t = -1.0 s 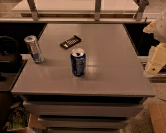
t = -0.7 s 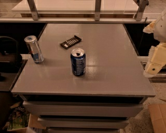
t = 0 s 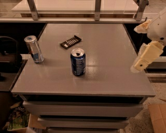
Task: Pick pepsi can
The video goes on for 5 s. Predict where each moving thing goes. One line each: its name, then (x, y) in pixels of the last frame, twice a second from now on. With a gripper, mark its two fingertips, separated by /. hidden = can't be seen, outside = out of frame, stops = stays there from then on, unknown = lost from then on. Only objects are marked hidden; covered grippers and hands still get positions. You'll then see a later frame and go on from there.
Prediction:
blue Pepsi can: (78, 62) (78, 62) (78, 62) (78, 62) (78, 62) (78, 62) (78, 62) (78, 61) (78, 59) (77, 55) (77, 50)
robot gripper: (133, 70)/(135, 30) (114, 68)/(120, 32) (95, 69)/(106, 34) (81, 69)/(95, 35) (75, 70)/(91, 36) (76, 75)/(90, 42) (75, 78)/(89, 47) (73, 72)/(85, 49) (72, 64)/(80, 51) (72, 60)/(80, 47) (72, 54)/(80, 42)

